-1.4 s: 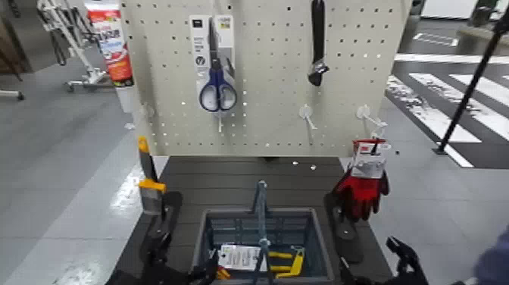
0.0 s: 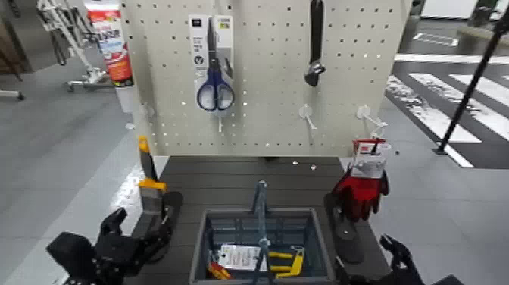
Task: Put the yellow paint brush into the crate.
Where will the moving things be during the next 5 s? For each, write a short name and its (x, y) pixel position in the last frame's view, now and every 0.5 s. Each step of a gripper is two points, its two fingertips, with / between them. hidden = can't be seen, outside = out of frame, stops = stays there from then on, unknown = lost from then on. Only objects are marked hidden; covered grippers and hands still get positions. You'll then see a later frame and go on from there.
yellow and gray paint brush: (150, 180) (152, 180) (149, 181) (150, 181) (152, 181) (152, 181) (154, 181) (157, 182) (157, 182) (157, 178) (157, 167)
robot's left gripper: (126, 215)/(169, 224) (118, 193)/(157, 199) (113, 181)/(149, 187) (119, 174)/(150, 181) (138, 168)/(165, 178) (148, 167)/(173, 177) (162, 163)/(176, 169) (171, 165)/(172, 165) (171, 165)/(172, 166) (169, 158)/(170, 159) (173, 148)/(173, 148)
robot's right gripper: (339, 265)/(384, 243) (333, 262)/(377, 239) (329, 260)/(372, 236) (327, 259)/(369, 235) (326, 258)/(368, 235) (325, 258)/(367, 234) (324, 258)/(366, 234) (325, 258)/(367, 234) stops

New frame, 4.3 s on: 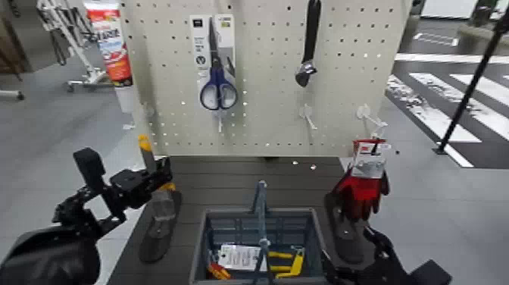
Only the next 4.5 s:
yellow and gray paint brush: (157, 182) (157, 172) (179, 177) (209, 193) (221, 209) (232, 225) (251, 245) (268, 259) stops
robot's left gripper: (170, 164)/(170, 164) (167, 149)/(168, 150) (197, 156)/(197, 157) (224, 171)/(225, 171) (237, 189)/(238, 189) (241, 203)/(248, 208) (229, 205)/(248, 217) (225, 207)/(248, 226) (212, 225)/(245, 245) (185, 240)/(230, 255)
robot's right gripper: (325, 258)/(367, 235) (328, 260)/(370, 236) (327, 260)/(369, 236) (327, 260)/(369, 236) (326, 259)/(368, 235) (326, 259)/(368, 235) (327, 259)/(369, 235) (330, 260)/(373, 236) (336, 263)/(380, 239) (342, 266)/(388, 244)

